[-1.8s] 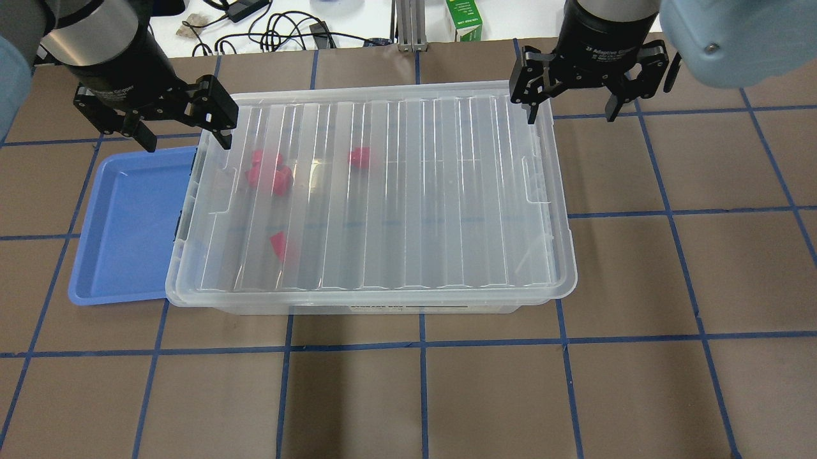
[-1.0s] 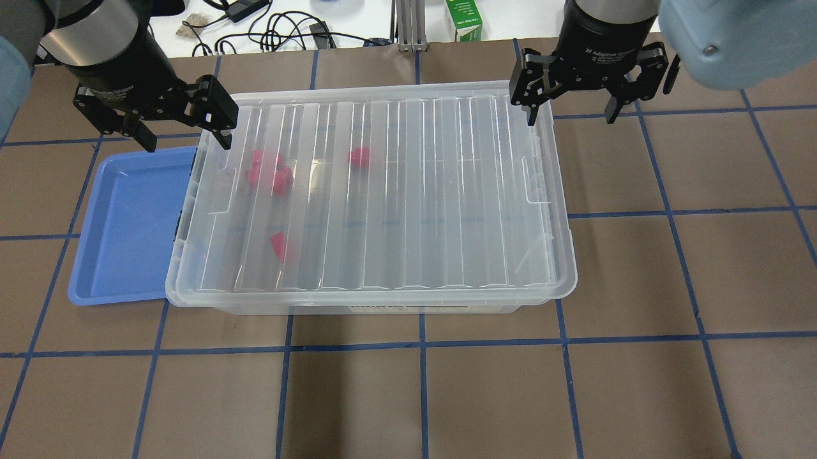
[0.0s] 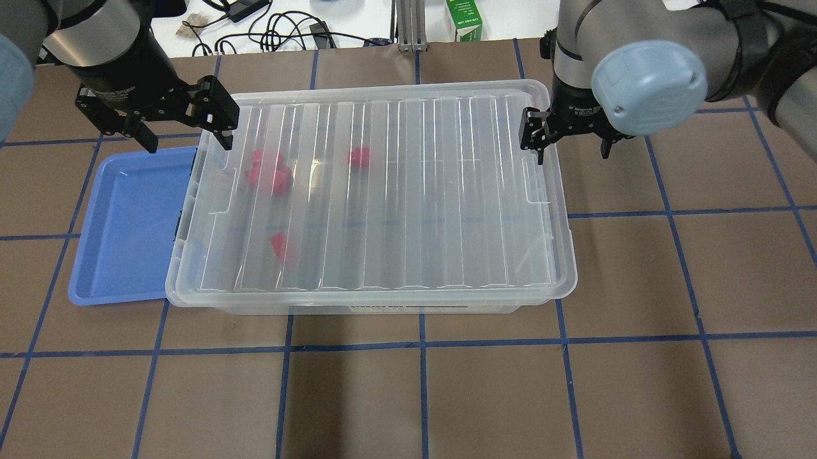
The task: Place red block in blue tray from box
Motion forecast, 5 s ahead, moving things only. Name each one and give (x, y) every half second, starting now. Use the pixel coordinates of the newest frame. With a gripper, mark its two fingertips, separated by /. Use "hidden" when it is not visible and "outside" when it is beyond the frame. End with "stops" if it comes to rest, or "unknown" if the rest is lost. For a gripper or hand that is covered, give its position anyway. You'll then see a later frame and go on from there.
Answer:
clear plastic lid: (375, 190) (395, 188) (416, 186) (446, 185) (477, 183) (500, 182) stops
robot's left gripper: (150, 147)/(221, 144) (150, 148)/(221, 144) (150, 147)/(221, 144) (149, 147)/(220, 144) (149, 147)/(220, 144) (149, 148)/(220, 144) (175, 155)/(240, 150) (221, 200)/(277, 190) (236, 225)/(287, 212) (243, 240)/(291, 225) (249, 247)/(296, 230)
robot's right gripper: (541, 160)/(601, 155) (553, 172)/(611, 164) (585, 167)/(644, 157) (616, 161)/(675, 151) (645, 159)/(705, 147) (674, 159)/(736, 150) (674, 158)/(737, 149) (606, 118)/(669, 109) (563, 125)/(633, 127) (565, 139)/(636, 144) (565, 141)/(637, 145)

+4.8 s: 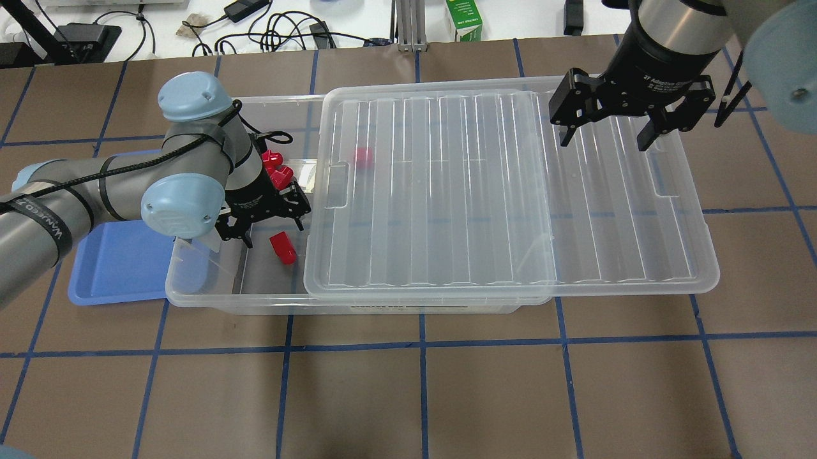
clear plastic lid: (503, 182) (503, 182) (503, 182) (503, 182) (503, 182) (503, 182) (503, 182) (502, 182) (501, 182) (481, 183) (423, 186)
red block: (283, 247) (283, 247) (283, 247) (278, 236) (267, 213) (227, 185) (165, 152) (153, 182) (146, 218) (144, 237) (144, 237)
robot's left gripper: (247, 246)/(294, 229) (254, 252)/(299, 236) (258, 262)/(301, 246) (271, 256)/(291, 249) (261, 229)/(278, 224) (236, 184)/(256, 179) (156, 155)/(178, 152) (103, 191)/(121, 188) (128, 237)/(144, 235) (120, 242)/(149, 236) (86, 199)/(133, 192)
robot's right gripper: (565, 140)/(637, 145) (566, 141)/(637, 146) (566, 142)/(637, 146) (565, 142)/(637, 147) (566, 142)/(638, 146) (609, 131)/(683, 131) (710, 136)/(779, 133) (727, 170)/(790, 164) (716, 202)/(775, 198) (677, 200)/(734, 199) (617, 196)/(675, 196)

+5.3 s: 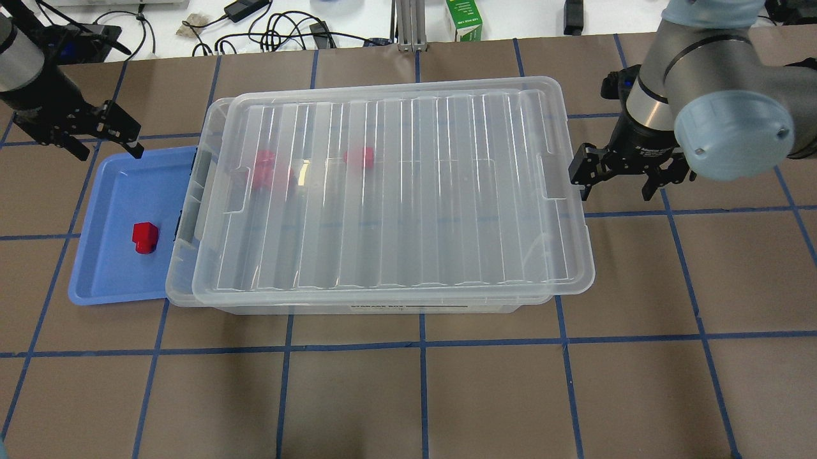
robot's left gripper: (79, 161)/(130, 159) (124, 127)/(184, 133) (177, 141)/(241, 146) (184, 153)/(248, 156) (175, 150)/(241, 153) (168, 143)/(236, 146) (169, 142)/(237, 145) (166, 146)/(234, 149) (163, 140)/(232, 142) (148, 137)/(218, 136) (147, 137)/(217, 137)
robot's right gripper: (587, 197)/(645, 197) (572, 184)/(631, 183) (561, 131)/(634, 133) (524, 144)/(599, 147) (521, 136)/(596, 138) stops

